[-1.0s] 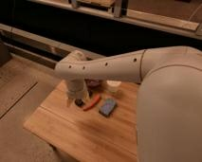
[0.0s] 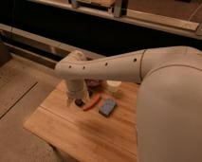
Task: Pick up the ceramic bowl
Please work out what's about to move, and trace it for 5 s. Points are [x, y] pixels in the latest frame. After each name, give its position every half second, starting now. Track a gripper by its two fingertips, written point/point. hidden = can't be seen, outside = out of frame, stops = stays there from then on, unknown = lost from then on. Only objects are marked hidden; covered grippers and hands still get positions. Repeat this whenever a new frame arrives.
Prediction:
robot's right gripper: [71, 107]/[90, 104] [71, 107]/[90, 104] [71, 107]/[90, 104] [71, 107]/[90, 104] [75, 98]/[95, 97] [85, 86]/[103, 90] [88, 79]/[103, 88] [85, 79]/[100, 86] [91, 79]/[105, 87] [92, 81]/[105, 89] [93, 84]/[104, 91]

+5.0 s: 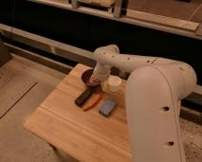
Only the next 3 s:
purple ceramic bowl: [93, 79] [89, 78] [83, 80] [85, 78] [84, 75] [86, 73] [84, 72]
robot's right gripper: [93, 84]/[104, 91] [96, 85]/[98, 86] [94, 82]/[95, 82] [95, 80]/[97, 81] [95, 77]/[96, 78] [97, 75]/[98, 75] [96, 75]/[97, 75]

